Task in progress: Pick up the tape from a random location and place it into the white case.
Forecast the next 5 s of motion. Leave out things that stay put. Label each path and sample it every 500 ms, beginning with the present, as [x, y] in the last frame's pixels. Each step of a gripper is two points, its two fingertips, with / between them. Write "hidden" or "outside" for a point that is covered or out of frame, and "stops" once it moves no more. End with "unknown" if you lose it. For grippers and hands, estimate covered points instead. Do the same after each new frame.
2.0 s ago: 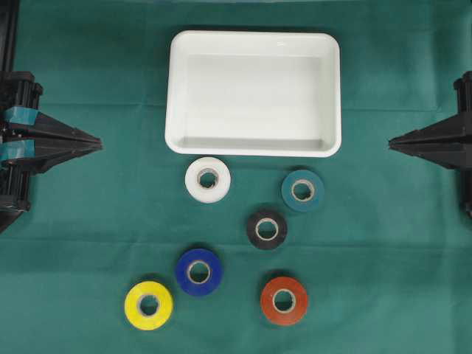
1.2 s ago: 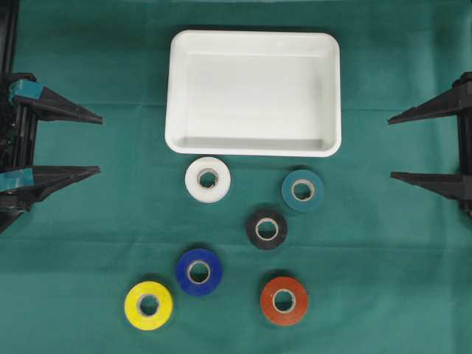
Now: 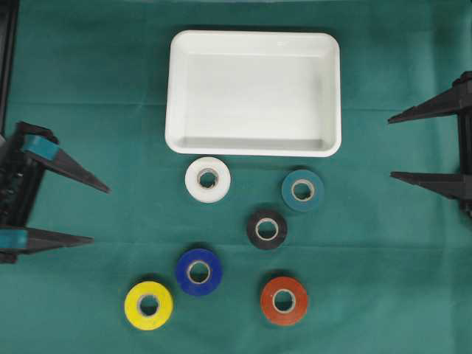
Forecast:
robot's left gripper: [108, 183]/[84, 249] [167, 212]/[143, 278] [196, 224]/[173, 290] [206, 231]/[184, 293] [203, 228]/[183, 288] [204, 227]/[184, 287] [205, 228]/[185, 287] [205, 232]/[187, 286] [213, 237]/[197, 288] [215, 236]/[200, 284] [214, 236]/[200, 282]
robot's right gripper: [398, 181]/[391, 115] [394, 181]/[388, 115] [394, 181]/[388, 115] [394, 180]/[388, 114] [394, 181]/[387, 115] [393, 181]/[387, 115] [393, 181]/[386, 115] [390, 182]/[384, 117] [388, 183]/[382, 118] [385, 184]/[379, 119] [384, 184]/[378, 119]

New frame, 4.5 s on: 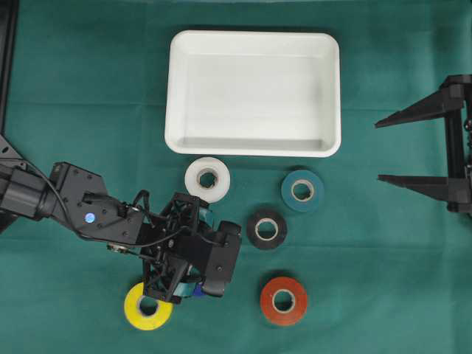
blue tape roll: [198, 272] [198, 272] [198, 273] [198, 273] [196, 276] [189, 275] [187, 276] [188, 276] [197, 232] [203, 148] [215, 108]
robot's left gripper: [215, 237]/[200, 284] [214, 236]/[200, 282] [210, 253]/[206, 264] [210, 255]/[206, 267] [209, 251]/[205, 265] [200, 244]/[195, 260] [199, 244]/[194, 260] [199, 244]/[194, 259] [206, 216]/[203, 231] [209, 123]/[210, 137] [194, 48]/[197, 61]

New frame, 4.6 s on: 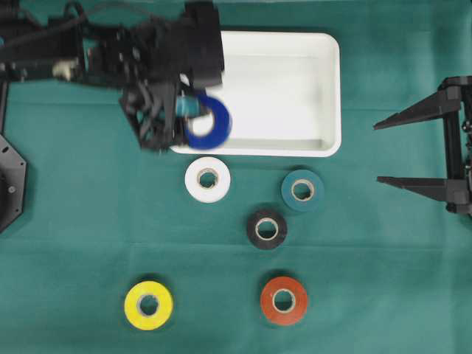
blue tape roll: [204, 122] [219, 102] [235, 82] [260, 73] [272, 73] [271, 74] [260, 89] [252, 102] [251, 96] [252, 100] [253, 100]
robot's left gripper: [208, 100]/[209, 114] [192, 42]/[195, 55] [214, 48]/[217, 61] [270, 44]/[272, 58] [274, 46]/[277, 59] [273, 46]/[275, 59] [263, 64]/[265, 76] [255, 80]/[257, 91] [255, 74]/[257, 85] [253, 70]/[258, 91] [251, 59]/[260, 101]

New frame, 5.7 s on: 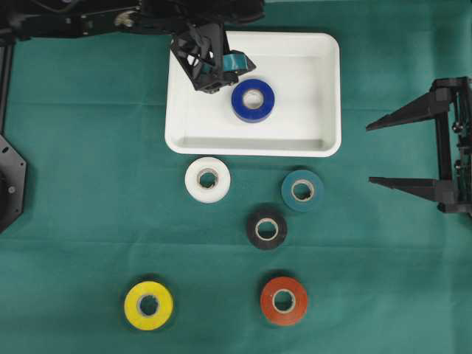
robot's left gripper: [245, 16]/[256, 68] [249, 54]/[255, 107] [234, 95]/[233, 150] [159, 85]/[160, 146] [101, 100]/[103, 159] [96, 111]/[97, 166] stops
robot's right gripper: [375, 185]/[369, 122] [375, 185]/[369, 122] [375, 184]/[370, 121] [382, 183]/[376, 120] [385, 184]/[379, 122] [381, 188]/[375, 128] [394, 232]/[377, 171] [405, 269]/[379, 210] [350, 296]/[324, 237] [297, 325]/[272, 266] [299, 320]/[279, 261]

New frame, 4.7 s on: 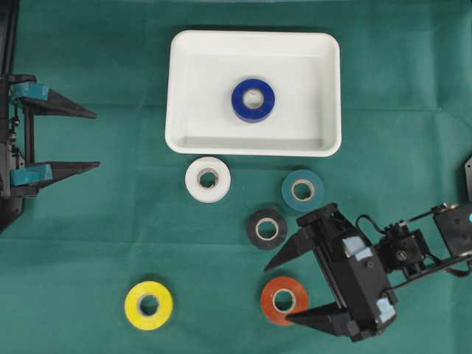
robot's right gripper: [295, 326]/[270, 266] [304, 313]/[287, 257] [306, 309]/[290, 253] [305, 310]/[289, 254] [301, 311]/[285, 256] [289, 312]/[274, 261] [283, 312]/[269, 263] [278, 304]/[268, 264] [274, 292]/[269, 275] [279, 291]/[274, 273] [292, 286]/[287, 266]

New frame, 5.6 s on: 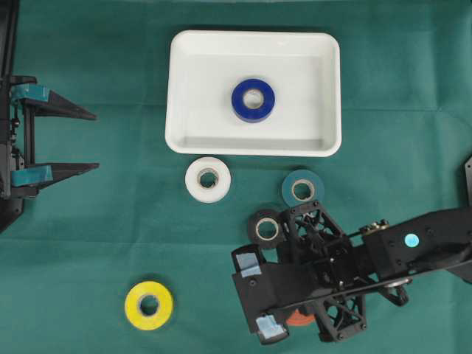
red tape roll: [296, 297] [296, 297] [296, 298] [293, 276] [277, 192] [275, 123] [291, 91] [306, 84] stops
robot's right gripper: [295, 286]/[289, 265] [295, 286]/[290, 265] [295, 287]/[290, 266] [292, 270]/[287, 249] [269, 187]/[269, 167] [270, 112]/[274, 94] [287, 73]/[293, 56] [306, 74]/[313, 57] stops

